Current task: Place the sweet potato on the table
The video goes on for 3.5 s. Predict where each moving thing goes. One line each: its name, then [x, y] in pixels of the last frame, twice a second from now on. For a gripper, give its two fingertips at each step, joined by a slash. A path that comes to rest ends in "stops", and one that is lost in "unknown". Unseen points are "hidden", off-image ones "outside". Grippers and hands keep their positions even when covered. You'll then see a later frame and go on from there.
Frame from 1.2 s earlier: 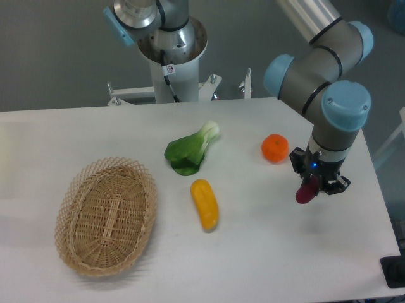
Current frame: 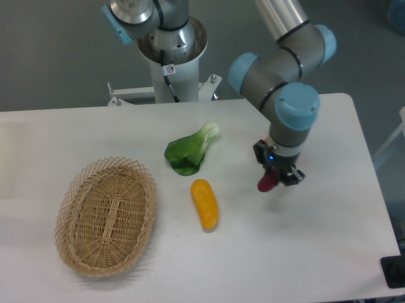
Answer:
purple sweet potato: [271, 179] [246, 162] [240, 162] stops
gripper: [274, 179]/[272, 177] [248, 162]/[245, 159] [248, 169]/[232, 151] [268, 181]/[244, 158] [310, 210]/[281, 187] [337, 221]/[304, 199] [350, 220]/[315, 197] [352, 221]/[317, 198]

